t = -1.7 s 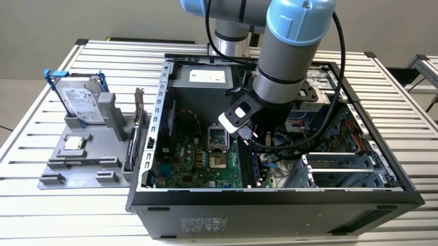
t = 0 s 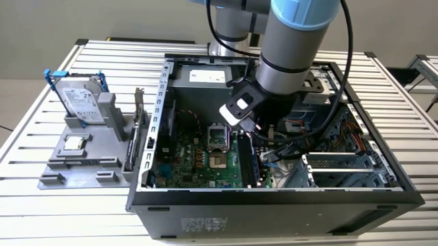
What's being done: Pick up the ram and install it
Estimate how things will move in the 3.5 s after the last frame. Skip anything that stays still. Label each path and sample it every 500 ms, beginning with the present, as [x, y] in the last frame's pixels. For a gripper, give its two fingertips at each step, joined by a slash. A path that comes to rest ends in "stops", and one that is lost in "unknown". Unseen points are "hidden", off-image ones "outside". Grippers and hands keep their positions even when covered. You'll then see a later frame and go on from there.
gripper: [258, 145]/[258, 145] [259, 140]/[259, 140] [261, 136]/[261, 136] [263, 131]/[263, 131] [264, 127]/[264, 127] [265, 124]/[265, 124] [266, 121]/[266, 121] [267, 118]/[267, 118]

